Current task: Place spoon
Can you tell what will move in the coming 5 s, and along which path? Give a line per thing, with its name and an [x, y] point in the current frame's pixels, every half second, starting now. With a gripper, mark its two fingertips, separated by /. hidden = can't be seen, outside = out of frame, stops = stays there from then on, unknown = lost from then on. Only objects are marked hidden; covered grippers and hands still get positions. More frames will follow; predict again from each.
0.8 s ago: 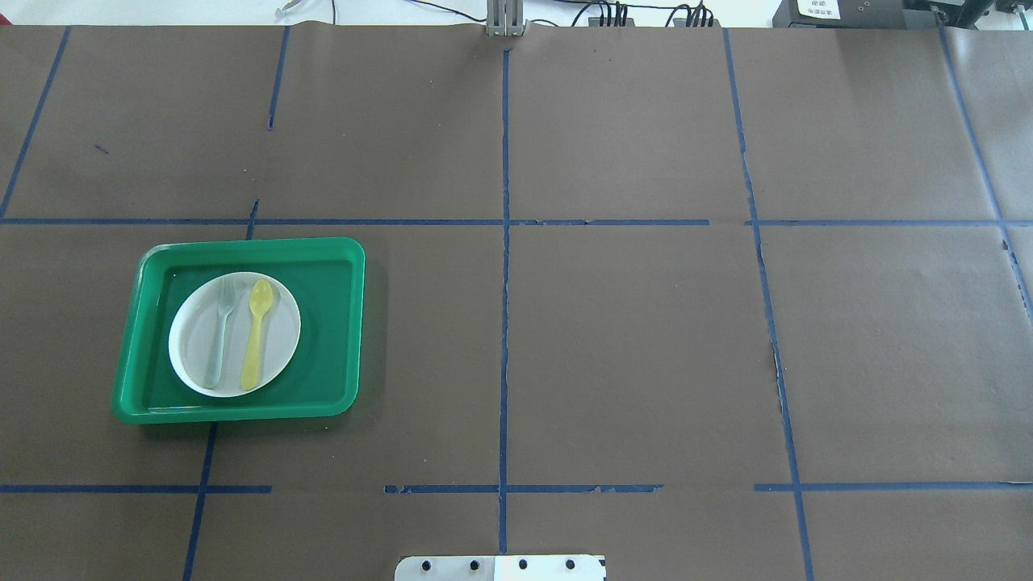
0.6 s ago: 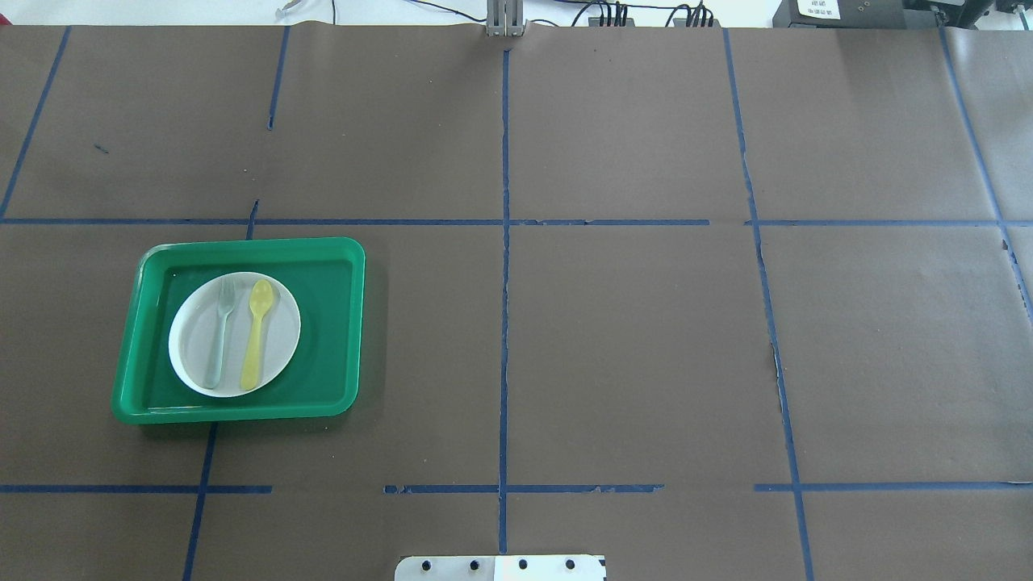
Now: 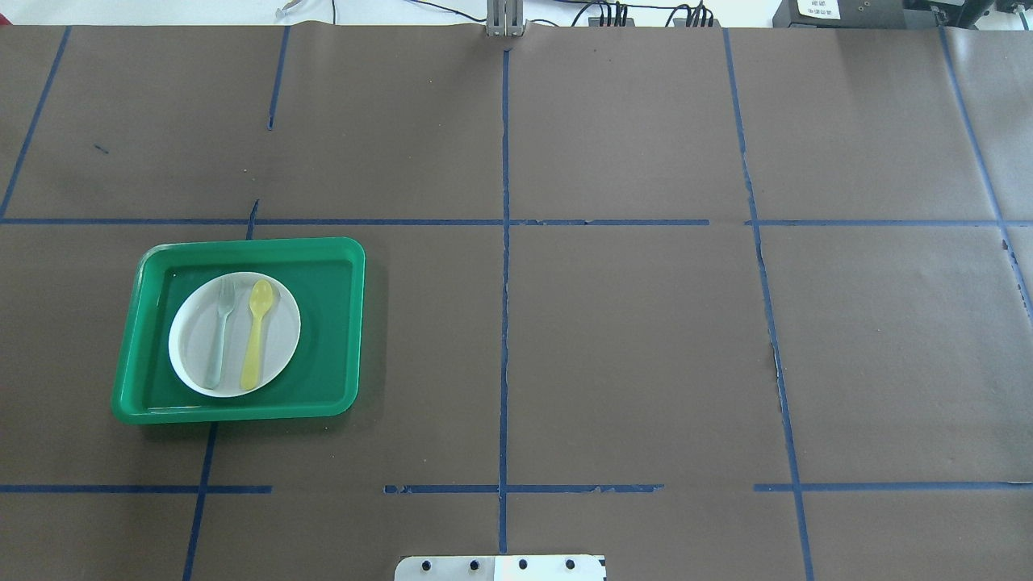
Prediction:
yellow plastic spoon: [257, 332] [257, 332] [257, 332] [257, 332] [257, 332] [254, 335] [272, 328] [298, 316] [320, 312] stops
robot's left gripper: outside outside/[16, 244] [146, 282]/[203, 284] [223, 310]/[273, 311] [245, 322]/[279, 323] [256, 327]/[268, 327] [256, 323]/[264, 324] [288, 310]/[297, 310] [317, 302]/[326, 301] [295, 295]/[341, 291] [174, 244]/[236, 249]

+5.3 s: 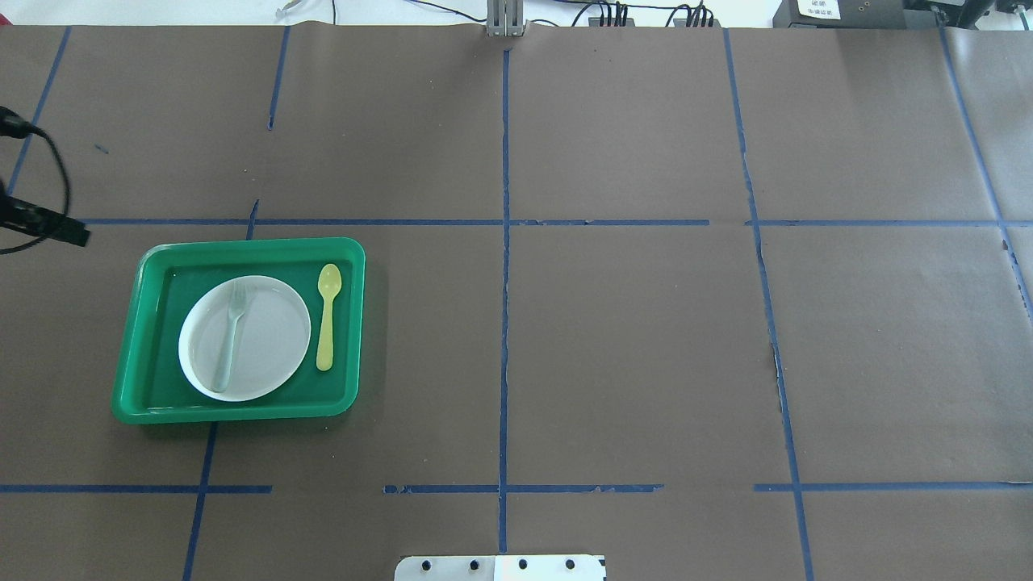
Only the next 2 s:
robot's left gripper: [5, 218]/[69, 237] outside outside stops

